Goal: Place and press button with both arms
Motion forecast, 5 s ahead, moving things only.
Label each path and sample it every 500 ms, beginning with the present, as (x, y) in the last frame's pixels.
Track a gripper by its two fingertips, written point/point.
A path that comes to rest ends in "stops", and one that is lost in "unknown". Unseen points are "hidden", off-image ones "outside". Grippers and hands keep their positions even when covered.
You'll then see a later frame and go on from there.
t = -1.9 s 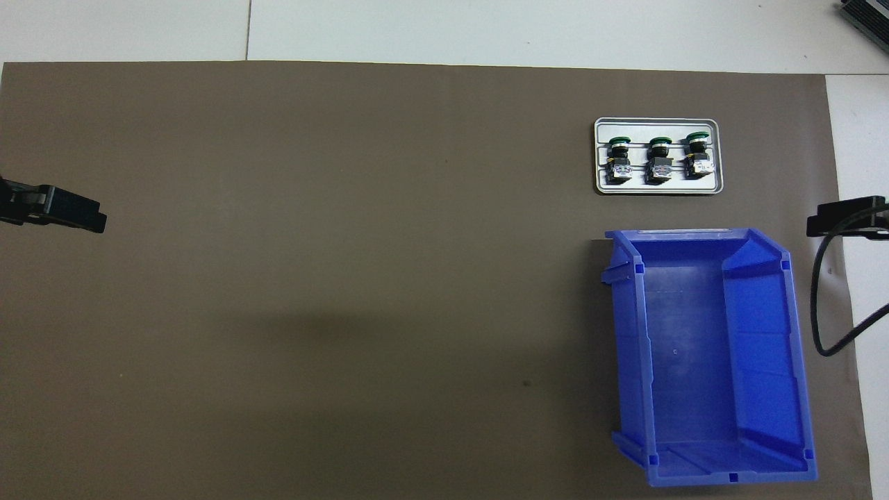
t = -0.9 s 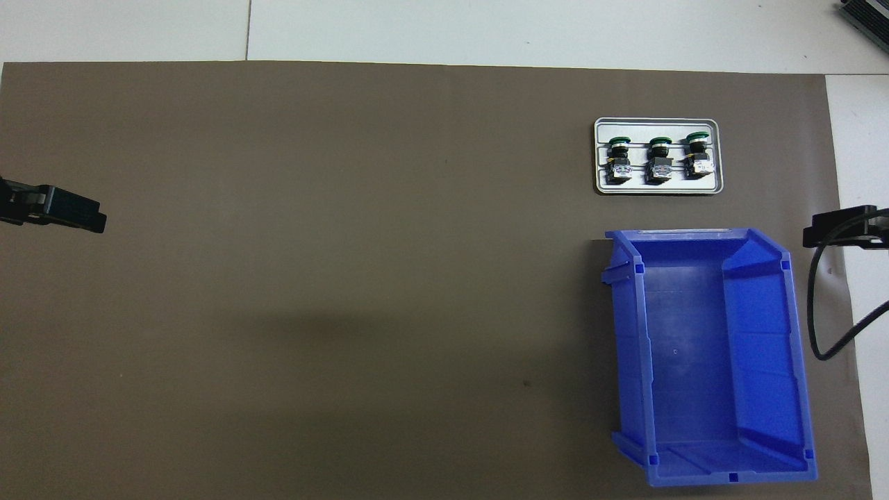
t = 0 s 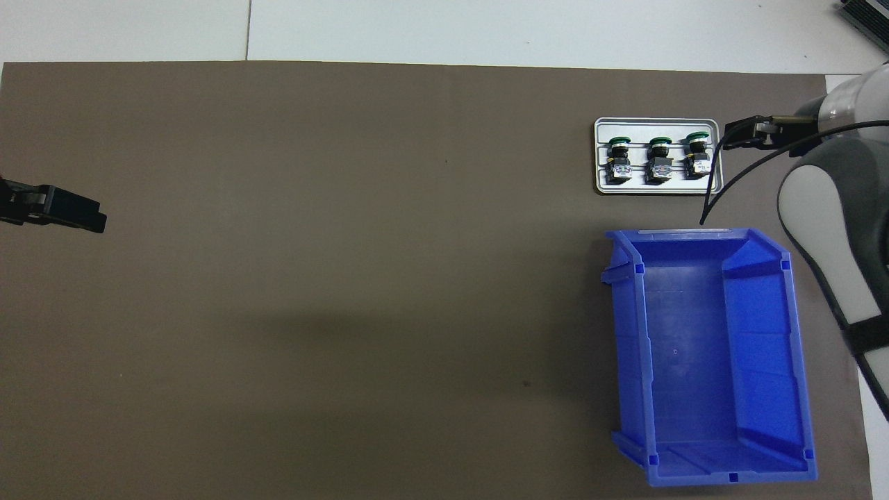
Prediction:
green push button: (660, 160) (660, 160) (660, 160) (663, 152) (668, 142) (669, 128) hidden hidden hidden hidden hidden
robot's right gripper: (791, 149)/(728, 143) (716, 139)/(664, 136) (693, 160)/(645, 159) (683, 169)/(643, 169) (668, 171)/(649, 170) (684, 145)/(661, 143) (582, 161)/(561, 150) (459, 214)/(447, 194) (401, 235)/(400, 212) (396, 253)/(401, 232) (382, 281)/(384, 260)

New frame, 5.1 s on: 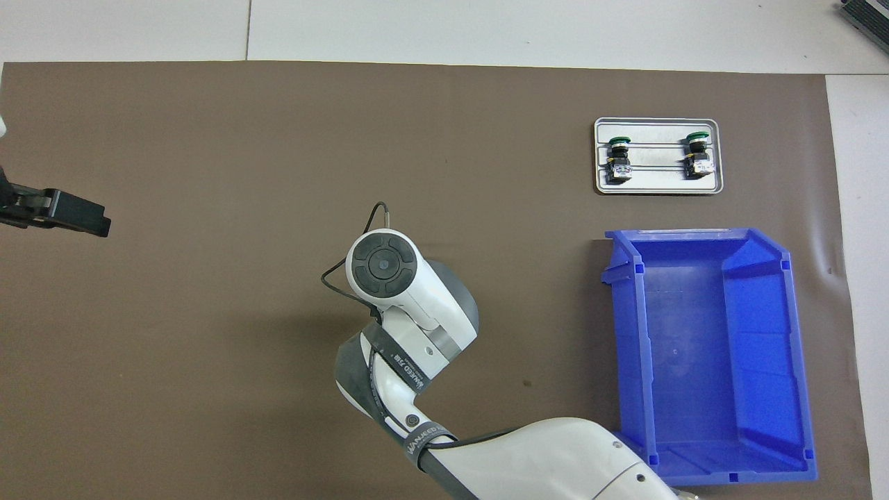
robot's left gripper: (96, 226)/(19, 218) (100, 224)/(26, 207) (172, 234)/(117, 194) (266, 230)/(245, 174) (338, 244)/(329, 198) (393, 266)/(386, 226) (414, 282)/(406, 241) (411, 297)/(402, 256) (425, 292)/(412, 250) (424, 292)/(412, 254) (425, 272)/(419, 252)
robot's right gripper: (382, 285)/(385, 260) (406, 261)/(409, 206) (569, 209)/(544, 154) (766, 185)/(710, 153) (846, 209)/(778, 189) (850, 209)/(779, 195) (864, 226)/(788, 212) stops

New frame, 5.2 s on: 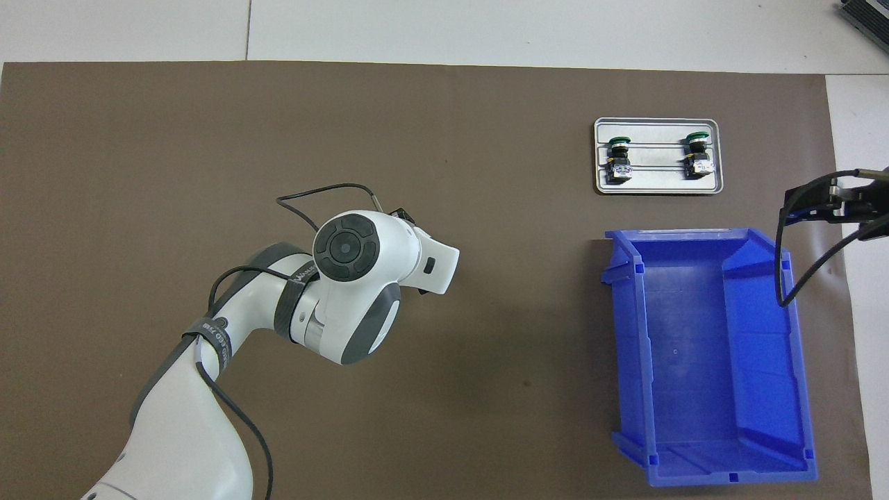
green push button: hidden hidden (408, 225) (408, 226) (403, 234) (385, 252) (370, 263) (365, 270) stops
robot's left gripper: (429, 261)/(420, 241) (421, 237)/(409, 218) (422, 227)/(410, 209) (417, 224)/(405, 206) (410, 235)/(402, 215) (390, 252)/(383, 231) (381, 273)/(374, 252) (372, 273)/(362, 244) (355, 272)/(344, 240) (289, 255)/(282, 225) (264, 243)/(259, 215)

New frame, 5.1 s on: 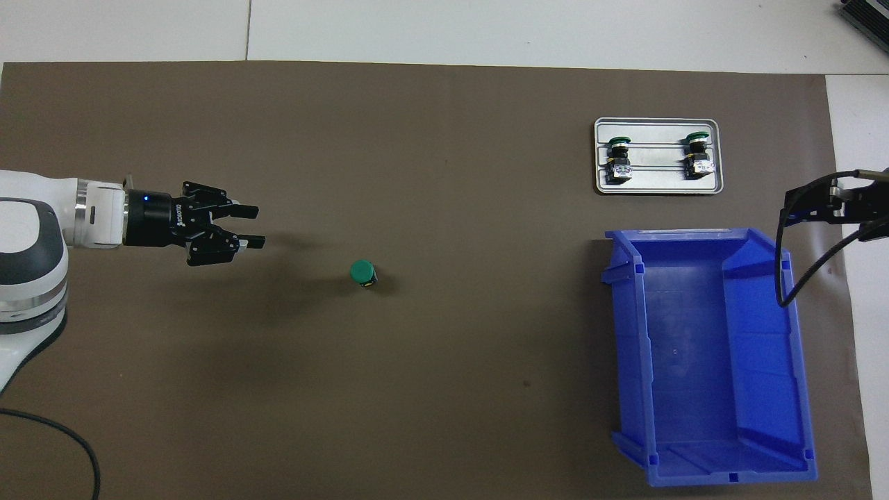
robot's left gripper: (258, 238)/(251, 211) (234, 236)/(218, 213) (278, 240)/(255, 225) (315, 237)/(315, 237) (341, 248)/(341, 248) (359, 259)/(358, 259) (358, 256)/(357, 256) (303, 245)/(302, 244) (210, 217)/(173, 213) (127, 198)/(52, 190) (97, 197)/(14, 188)
robot's right gripper: (861, 232)/(786, 218) (861, 232)/(786, 218) (860, 232)/(786, 219) (860, 232)/(786, 219) (860, 233)/(786, 219) (865, 233)/(790, 219) outside/(814, 228) (887, 247)/(808, 231) (887, 246)/(808, 231) (882, 244)/(803, 228) (716, 220)/(644, 215)

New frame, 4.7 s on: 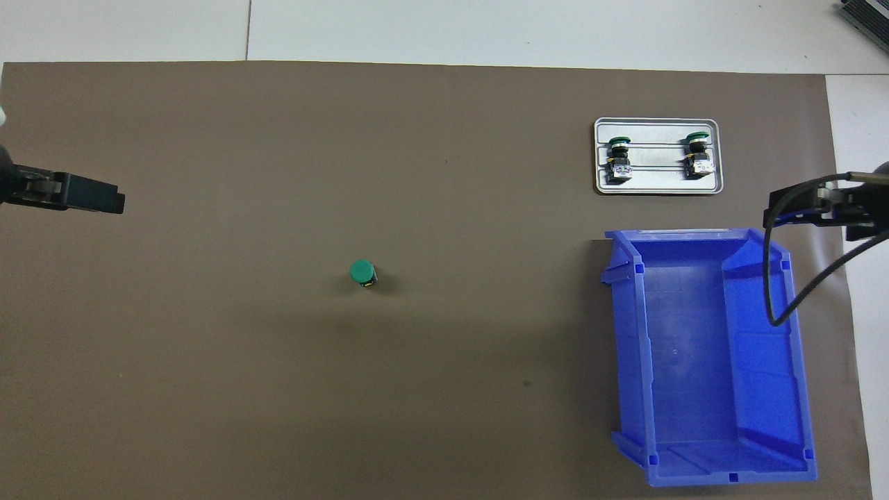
green push button: (364, 274) (364, 274) (364, 274) hidden hidden hidden hidden hidden (689, 238) (715, 284) (699, 301)
robot's left gripper: (110, 201)/(30, 193) (99, 207)/(17, 198) (108, 232)/(28, 225) (84, 217)/outside (81, 218)/outside (79, 218)/outside stops
robot's right gripper: (844, 230)/(766, 219) (605, 228)/(538, 223) (441, 247)/(383, 249) (389, 266)/(338, 276) (391, 259)/(346, 270) (382, 268)/(364, 272) (398, 254)/(379, 258) (557, 208)/(533, 210) (704, 246)/(680, 249) (716, 290)/(695, 292) (699, 303)/(680, 304)

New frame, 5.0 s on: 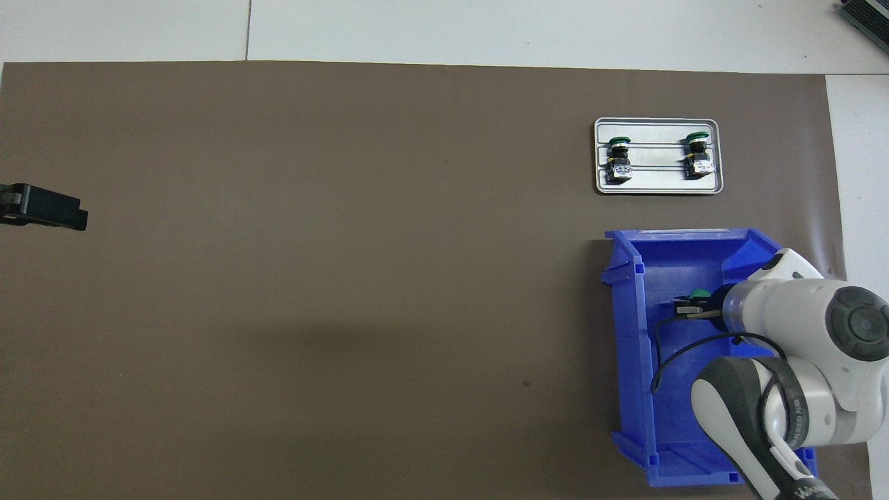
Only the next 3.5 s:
green push button: (699, 301) (679, 307) stops
robot's right gripper: (699, 303)/(680, 304) (707, 306)/(672, 307) (740, 290)/(684, 292) (814, 276)/(745, 265) (882, 254)/(804, 236) (865, 248)/(788, 232) stops

